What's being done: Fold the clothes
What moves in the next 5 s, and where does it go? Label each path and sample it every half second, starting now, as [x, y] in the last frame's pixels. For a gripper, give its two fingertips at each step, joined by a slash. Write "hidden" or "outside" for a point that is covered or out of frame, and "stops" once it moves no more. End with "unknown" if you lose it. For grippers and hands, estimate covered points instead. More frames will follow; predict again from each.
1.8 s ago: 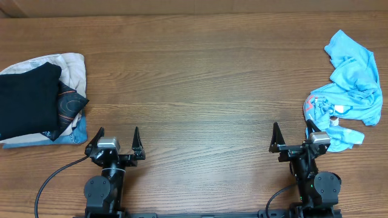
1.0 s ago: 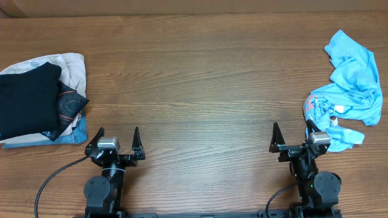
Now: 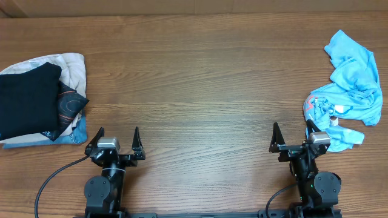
light blue printed T-shirt: [349, 94] [348, 95] [348, 96] [347, 97] [347, 98] [333, 92] [286, 90] [254, 94] [247, 94] stops
robot's left gripper: [103, 129]/[136, 128] [103, 131]/[135, 130] [96, 115]/[131, 114] [104, 106]/[137, 105] [107, 106]/[139, 106] [108, 105]/[140, 105] [108, 103]/[140, 103] [112, 100]/[144, 101] [136, 102]/[165, 104] [166, 111]/[191, 116] [181, 112]/[201, 120]
robot's right gripper: [276, 124]/[307, 121] [287, 119]/[320, 121] [300, 92]/[336, 98] [314, 98]/[344, 113] [318, 116]/[332, 126] [321, 92]/[322, 92] [235, 88]/[235, 88] [206, 66]/[224, 60] [235, 77]/[260, 78] [268, 79]/[292, 88] [271, 81]/[295, 90]

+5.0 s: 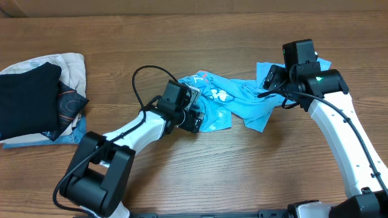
light blue printed T-shirt: [247, 94] [247, 94] [240, 92] [233, 91] [229, 91] [227, 87] [219, 67] [221, 52] [213, 64] [213, 83] [221, 97]
robot's left gripper: [181, 112]/[201, 120] [190, 116]/[190, 116] [158, 64]/[158, 64] [137, 55]/[137, 55] [134, 55]/[134, 55] [134, 55]/[134, 55] outside [103, 21]/[104, 21] [67, 29]/[67, 29] [87, 21]/[87, 21] [108, 52]/[140, 57]
robot's right gripper: [271, 81]/[295, 90] [271, 81]/[295, 91] [270, 83]/[295, 92] [256, 88]/[280, 94] [251, 87]/[266, 91] [254, 91]/[255, 91] [297, 37]/[298, 37] [324, 51]/[324, 51] [345, 55]/[345, 55] [348, 53]/[349, 53] [311, 60]/[331, 68]

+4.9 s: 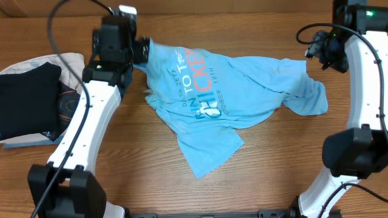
light blue printed T-shirt: [221, 97] [220, 97] [219, 97] [219, 97] [219, 97] [219, 96] [212, 93] [207, 91] [207, 91] [206, 91] [205, 81]
robot's left gripper: [106, 43]/[139, 48] [132, 106]/[163, 107] [163, 133]/[189, 130] [169, 140]/[191, 131] [180, 139]/[188, 135] [183, 137]/[183, 137] [139, 92]/[139, 92] [122, 93]/[122, 93] [122, 93]/[122, 93] [122, 93]/[122, 93] [119, 87]/[119, 87]
robot's right gripper: [311, 59]/[331, 68] [311, 64]/[332, 72] [311, 64]/[332, 72] [311, 65]/[332, 73] [311, 65]/[332, 73] [311, 66]/[332, 74] [303, 78]/[324, 86] [285, 111]/[304, 118] [278, 134]/[296, 141] [277, 134]/[292, 141] [290, 127]/[290, 127]

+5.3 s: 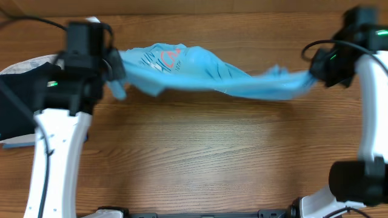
light blue printed T-shirt: [205, 73] [193, 61] [189, 80] [204, 53] [215, 17] [214, 67] [214, 78] [212, 96] [211, 89] [210, 81] [210, 80]
robot's left gripper: [100, 58]/[100, 58] [26, 39]/[26, 39] [46, 20]/[46, 20] outside [99, 33]/[99, 33] [130, 102]/[130, 102] [131, 130]/[131, 130] [125, 151]/[125, 151] [123, 124]/[123, 124] [123, 106]/[124, 106] [122, 98]/[123, 98]
robot's right gripper: [319, 72]/[319, 72] [361, 40]/[362, 40] [360, 20]/[360, 20] outside [343, 31]/[344, 31] [315, 102]/[315, 102] [318, 126]/[319, 126] [321, 136]/[321, 137] [323, 117]/[323, 117] [321, 100]/[321, 100] [302, 94]/[303, 94]

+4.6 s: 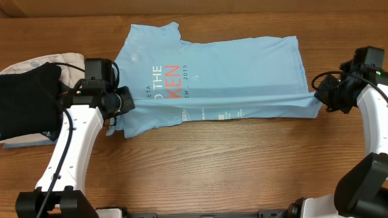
robot's left gripper: [123, 105]/[123, 104] [123, 96]/[123, 96] [127, 96]/[127, 96] [119, 94]/[134, 88] [119, 115]/[138, 108] [121, 110]/[139, 104] [117, 99]/[135, 93] [130, 101]/[139, 98] [130, 101]/[142, 97] [133, 97]/[138, 96] [133, 86]/[133, 86]
robot's right gripper: [319, 98]/[319, 98] [302, 93]/[303, 94] [306, 85]/[308, 86] [304, 79]/[313, 83] [299, 93]/[313, 98] [298, 97]/[313, 104] [295, 106]/[310, 112] stops

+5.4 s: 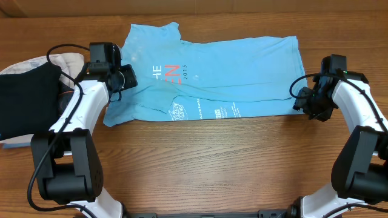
light blue printed T-shirt: [209, 78] [209, 78] [209, 78] [210, 78] [210, 86] [212, 98] [212, 106] stops
robot's left gripper: [124, 80]/[133, 77] [122, 110]/[137, 104] [123, 119]/[137, 113] [123, 119]/[137, 114] [122, 128]/[133, 124] [124, 145]/[131, 142] [115, 152]/[127, 147] [110, 149]/[127, 141] stops
robot's right gripper: [295, 109]/[310, 115] [295, 113]/[312, 121] [299, 105]/[316, 114] [299, 113]/[307, 117] [307, 135]/[307, 135] [313, 148]/[313, 148] [315, 137]/[324, 143] [312, 121]/[321, 127] [305, 126]/[314, 132] [307, 130]/[308, 131] [313, 112]/[313, 112]

